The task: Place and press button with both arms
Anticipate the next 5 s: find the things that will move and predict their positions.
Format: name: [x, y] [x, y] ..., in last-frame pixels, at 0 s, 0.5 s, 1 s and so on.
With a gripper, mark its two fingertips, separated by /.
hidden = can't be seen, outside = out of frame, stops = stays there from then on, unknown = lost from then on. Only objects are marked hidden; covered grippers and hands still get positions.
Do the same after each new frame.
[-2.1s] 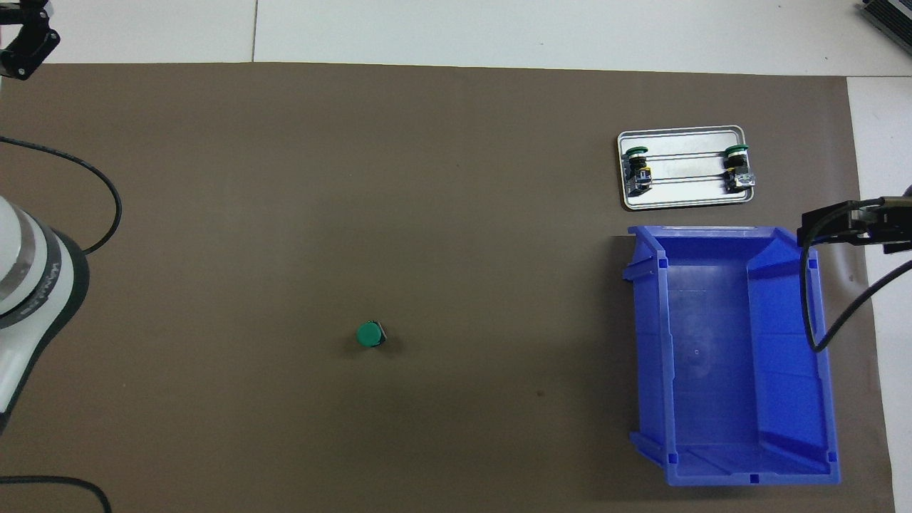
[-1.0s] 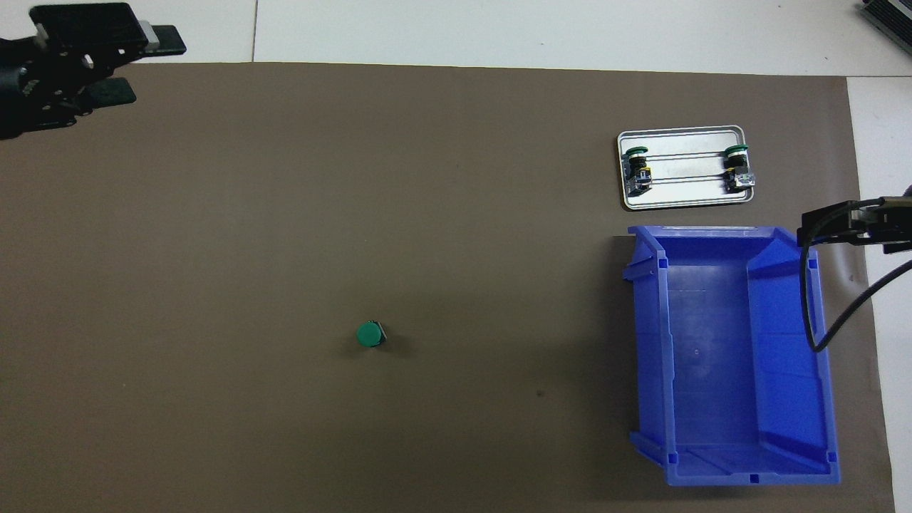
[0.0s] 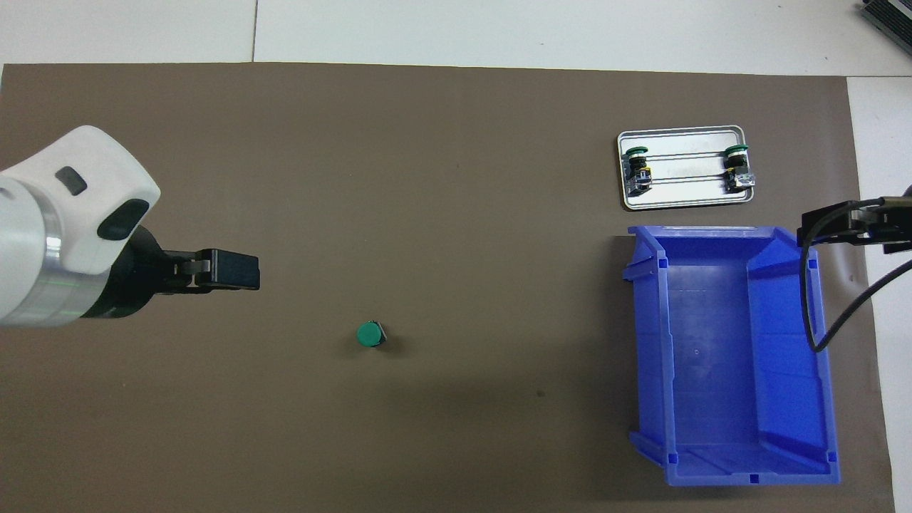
robot's left gripper: [259, 295]/[183, 299] [313, 288]/[251, 292] [334, 284]/[330, 285] [357, 301]/[357, 301] [359, 308]/[359, 308] [359, 309]/[359, 309] [362, 316]/[362, 316] [365, 321]/[365, 322] stops

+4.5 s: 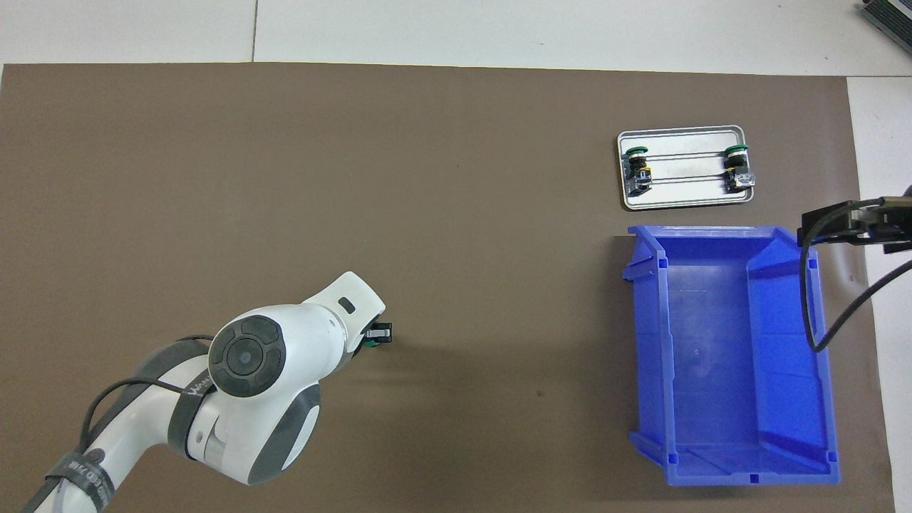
robot's left gripper: [367, 324]/[367, 324] [368, 324]/[367, 324] [368, 324]/[367, 324] [369, 321]/[368, 321] [344, 291]/[339, 291] [207, 261]/[200, 261] [103, 251]/[90, 251] [71, 239]/[50, 238] [96, 233]/[74, 230] [115, 230]/[74, 224] [138, 246]/[82, 239]
robot's right gripper: [886, 244]/[805, 238] [886, 244]/[805, 238] [886, 244]/[805, 238] [886, 244]/[805, 238] [886, 244]/[805, 238] [886, 244]/[805, 238] [886, 244]/[805, 238] [880, 244]/[798, 239] [792, 232]/[716, 231] [539, 267]/[478, 250] [404, 326]/[356, 299]

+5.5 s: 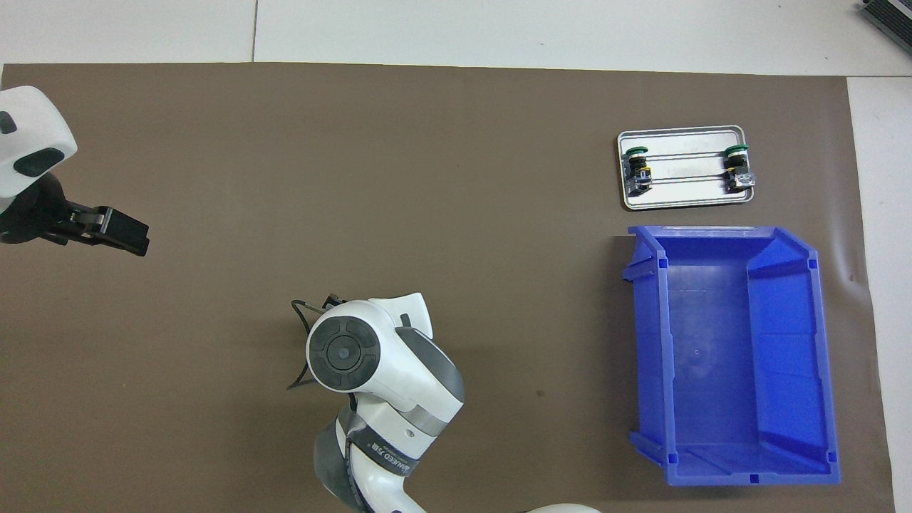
robot's left gripper: [139, 245]/[64, 236] [138, 246]/[63, 236] [139, 247]/[64, 237] [139, 247]/[63, 238] [112, 244]/[32, 235] [115, 231]/[34, 223] [123, 234]/[43, 227] [129, 240]/[51, 233] [120, 240]/[41, 234] stops
robot's right gripper: [397, 339]/[351, 315] [389, 342]/[357, 326] [406, 317]/[382, 308] [562, 238]/[531, 234] [741, 230]/[712, 232] [720, 282]/[695, 285] [714, 302]/[690, 305] [747, 268]/[696, 274] [787, 253]/[724, 252] [802, 259]/[728, 254] outside/[836, 239]

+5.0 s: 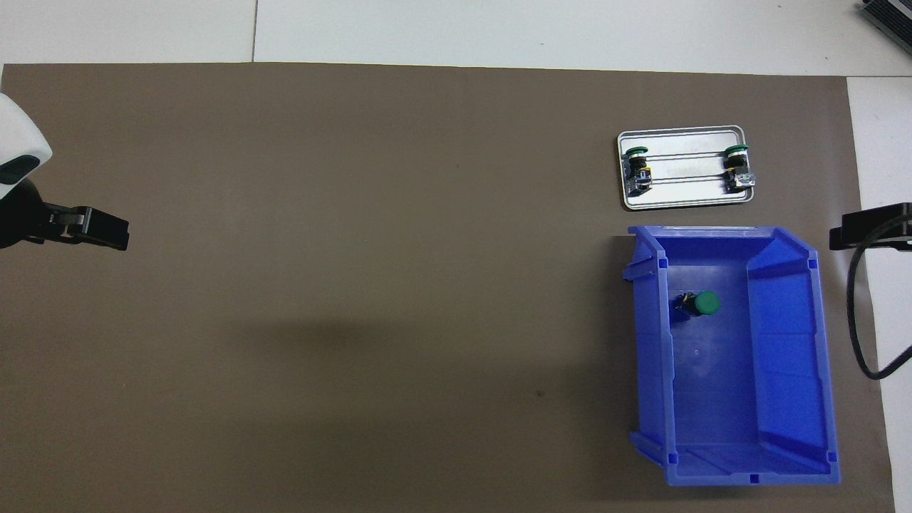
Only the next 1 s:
robot's right gripper: outside/[838, 239] [897, 249]/[814, 245] [904, 254]/[820, 255]

